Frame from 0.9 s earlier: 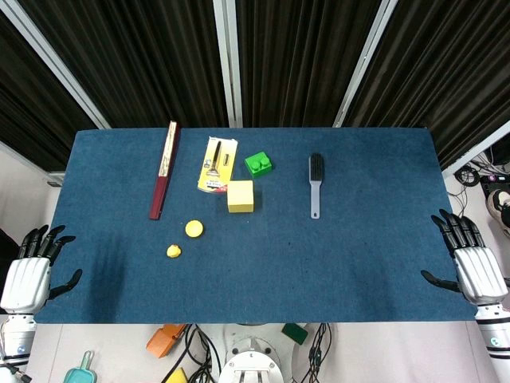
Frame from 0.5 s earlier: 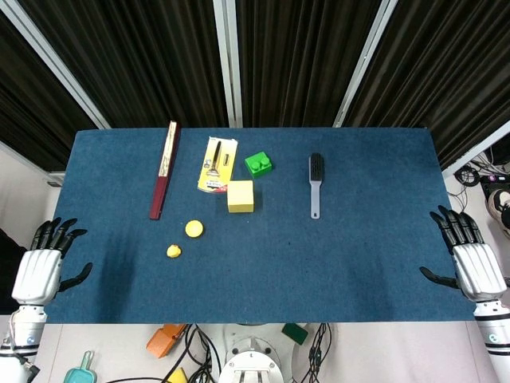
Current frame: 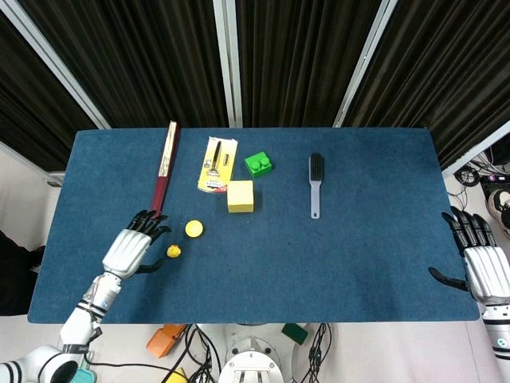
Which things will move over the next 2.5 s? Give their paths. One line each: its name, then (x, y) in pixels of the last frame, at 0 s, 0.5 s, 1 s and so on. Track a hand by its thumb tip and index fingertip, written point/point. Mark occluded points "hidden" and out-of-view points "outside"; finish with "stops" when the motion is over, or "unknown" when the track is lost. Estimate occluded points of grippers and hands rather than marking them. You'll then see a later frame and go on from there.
small yellow toy duck: (174, 251) (174, 251) (173, 249) (181, 239) (191, 229) (194, 227)
left robot hand: (163, 260)/(171, 230) (171, 261)/(178, 237) (172, 257)/(177, 239) (180, 247)/(183, 232) (191, 237)/(195, 221) (194, 237)/(198, 219)

